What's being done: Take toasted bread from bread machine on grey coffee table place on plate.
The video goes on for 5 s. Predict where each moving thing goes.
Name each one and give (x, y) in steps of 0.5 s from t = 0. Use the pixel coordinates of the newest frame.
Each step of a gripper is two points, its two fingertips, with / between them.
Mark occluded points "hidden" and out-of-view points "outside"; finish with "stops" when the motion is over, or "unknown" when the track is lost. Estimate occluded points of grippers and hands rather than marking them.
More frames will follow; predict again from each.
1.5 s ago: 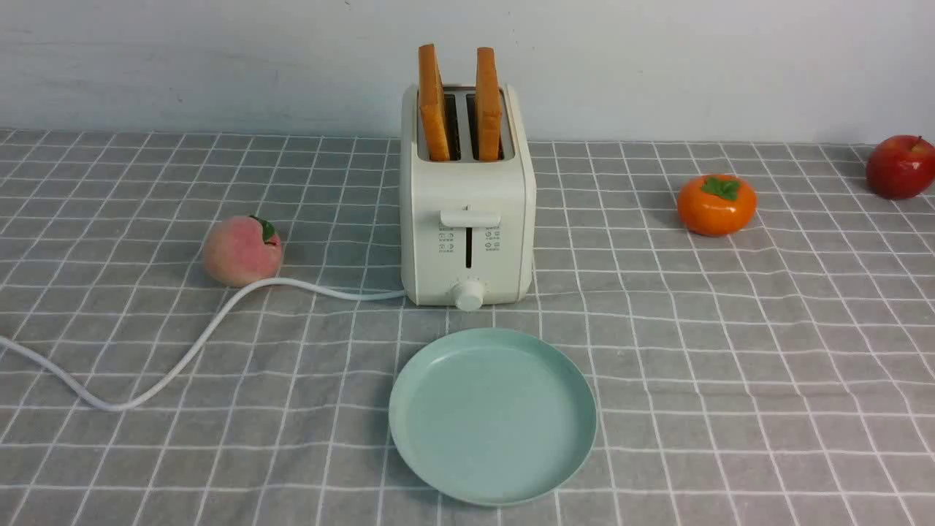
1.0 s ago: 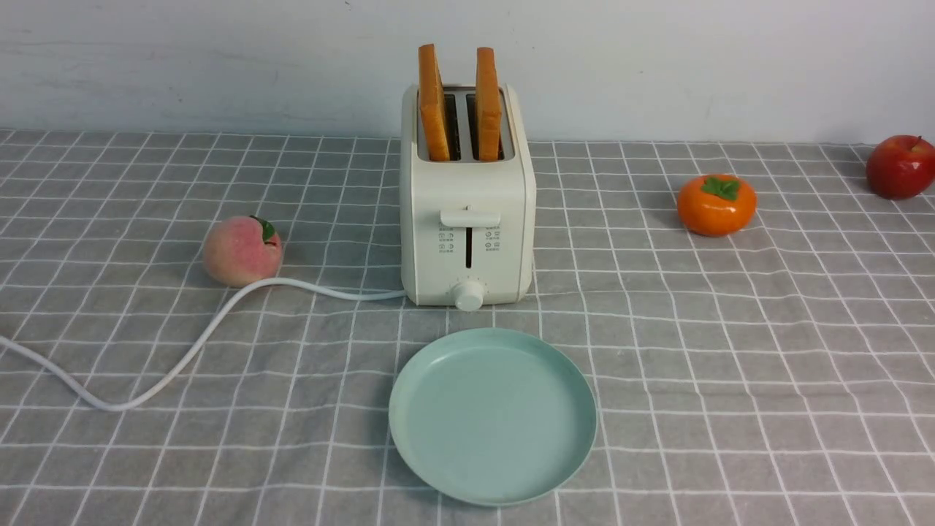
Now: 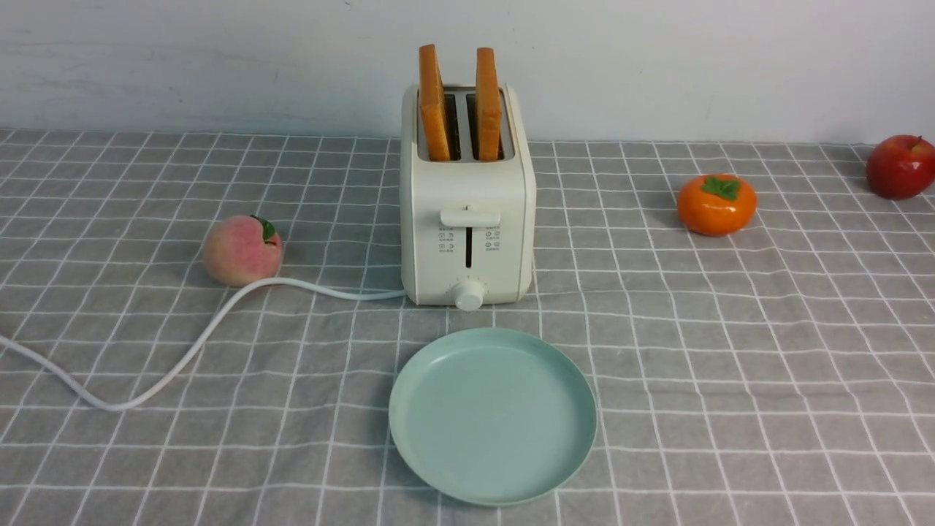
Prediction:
toasted bread slice: (434, 111) (434, 111) (434, 111) (434, 111) (434, 111) (434, 111) (434, 111) (452, 92) (478, 333) (513, 389) (485, 408)
robot's left gripper: outside outside outside (102, 371)/(102, 371) (297, 180)/(297, 180) (406, 70)/(436, 65) (417, 119)/(453, 114) outside (447, 315)/(457, 314) (477, 360)/(488, 357) (383, 385)/(419, 389)

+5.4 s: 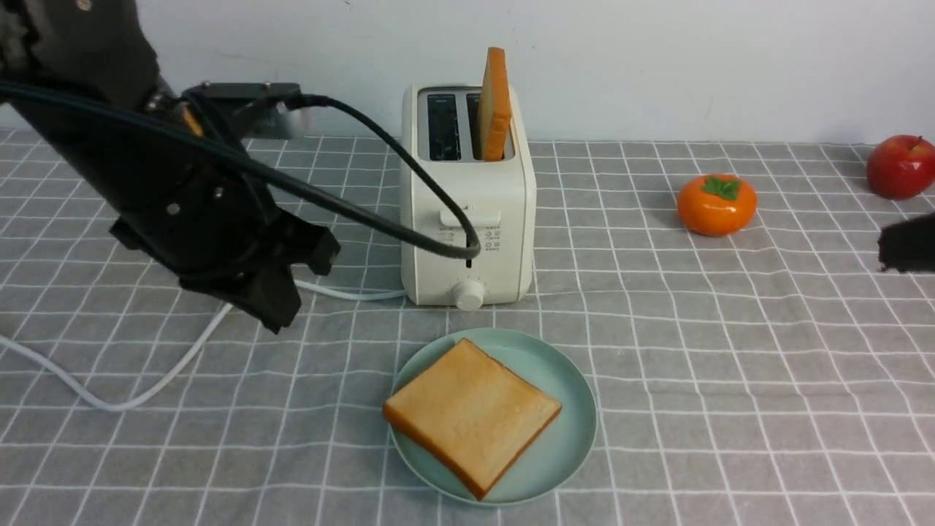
toasted bread slice: (494, 110) (494, 110) (494, 110) (546, 25) (649, 188) (494, 370) (526, 384) (534, 395) stops
robot's left gripper: (291, 314)/(291, 314) (204, 417)/(204, 417) outside outside outside outside outside outside outside outside outside
robot's right gripper: (882, 249)/(897, 251) (576, 123)/(615, 126) (475, 104)/(528, 109) outside/(532, 0) (683, 128)/(692, 130) (529, 342)/(536, 346) (560, 361)/(603, 373) (909, 190)/(932, 188) outside outside outside

